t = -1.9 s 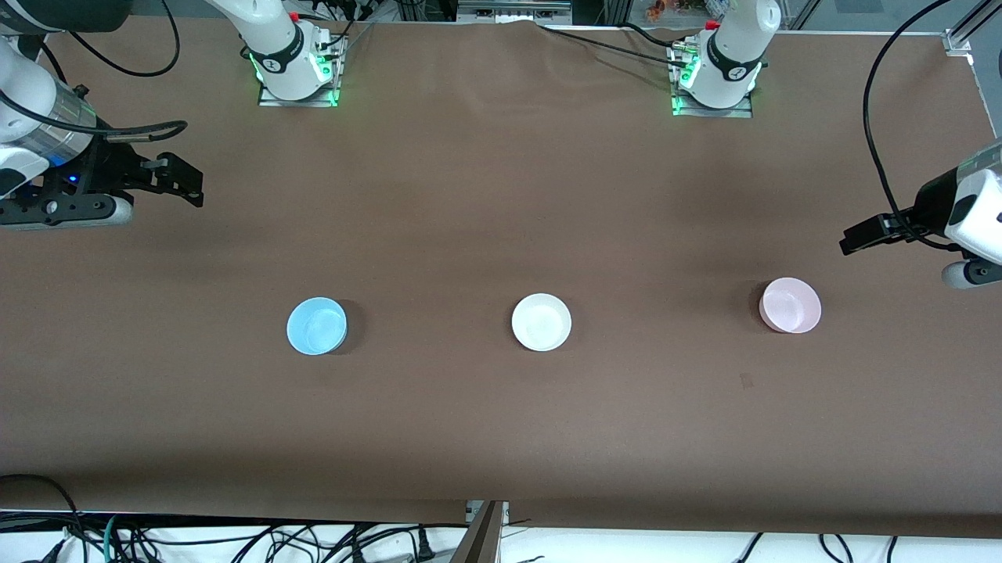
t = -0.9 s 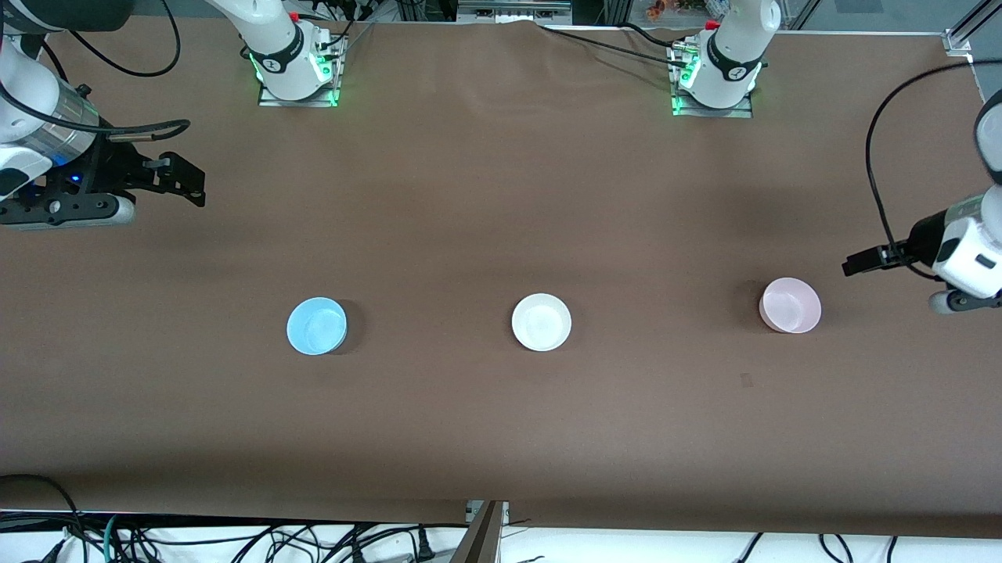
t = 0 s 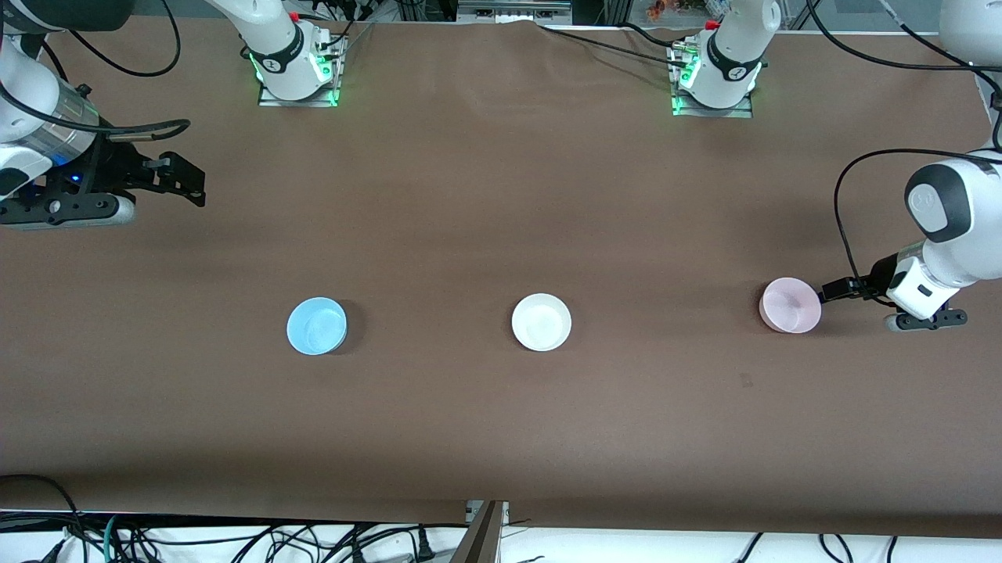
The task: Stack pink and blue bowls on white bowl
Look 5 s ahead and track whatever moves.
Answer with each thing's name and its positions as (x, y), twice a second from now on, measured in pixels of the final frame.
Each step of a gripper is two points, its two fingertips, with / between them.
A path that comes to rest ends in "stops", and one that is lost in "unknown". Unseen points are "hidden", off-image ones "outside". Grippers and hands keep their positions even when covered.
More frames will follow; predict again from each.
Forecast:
pink bowl: (789, 305) (789, 305) (787, 307) (780, 312) (752, 324) (655, 322) (573, 312) (548, 321) stops
robot's left gripper: (822, 299)/(862, 296) (810, 307)/(845, 303) (806, 308)/(826, 307) (812, 308)/(813, 308) (785, 323)/(786, 323) (679, 321)/(680, 321) (591, 315)/(592, 315) (577, 326)/(578, 326) (570, 325)/(571, 325) stops

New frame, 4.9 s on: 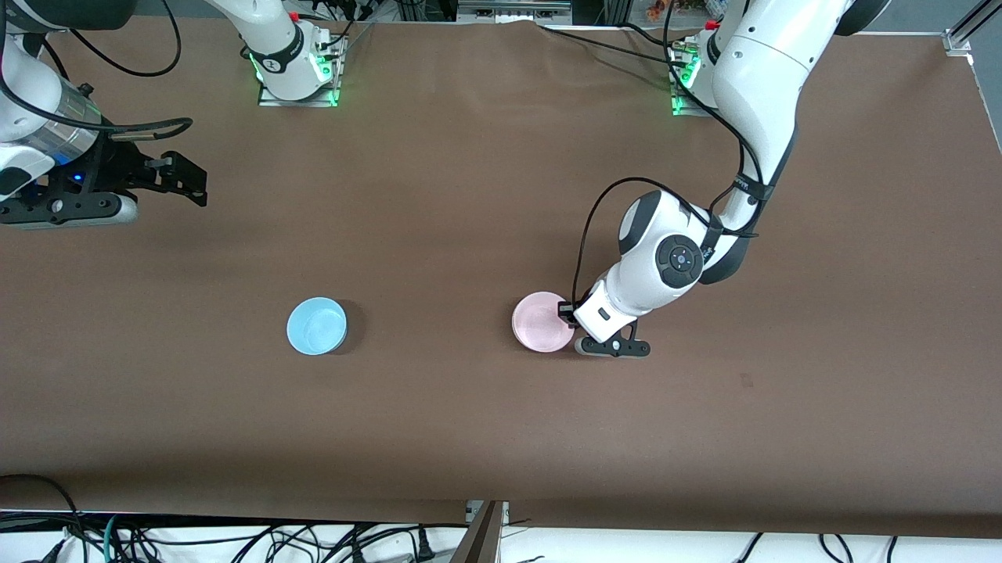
robot's left gripper: (569, 323)/(570, 323) (569, 322)/(570, 322) (563, 321)/(577, 322) (593, 328)/(635, 327) (756, 302)/(804, 290) (830, 251)/(887, 242) (841, 243)/(902, 235) (838, 244)/(899, 237) stops
robot's right gripper: (136, 205)/(200, 201) (136, 205)/(199, 201) (136, 205)/(199, 201) (136, 205)/(199, 201) (135, 205)/(198, 201) (145, 214)/(206, 211) (201, 262)/(256, 257) (228, 288)/(278, 282) (256, 322)/(299, 318) (268, 334)/(303, 331) (287, 335)/(297, 334)

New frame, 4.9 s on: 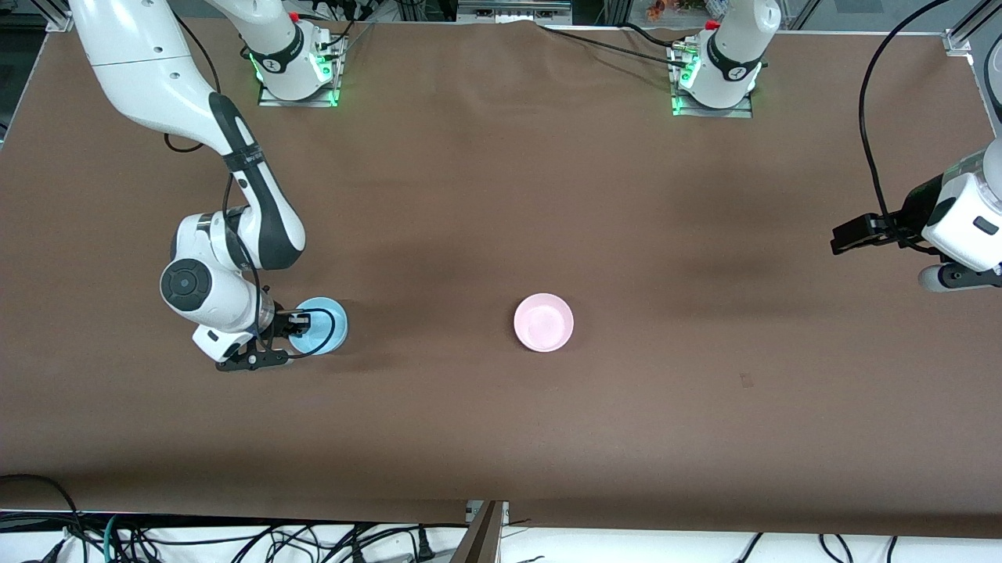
blue bowl: (318, 325) (351, 321) (383, 317) (441, 307) (518, 305) (546, 312) (544, 316) stops
robot's right gripper: (285, 335)/(298, 333) (295, 336)/(296, 335) (334, 326)/(335, 326) (406, 305)/(408, 305) (507, 294)/(508, 294) (516, 307)/(517, 308) (520, 302)/(521, 303) (512, 311)/(513, 312) (514, 313)/(515, 314) (501, 311)/(526, 318) (437, 324)/(481, 335)

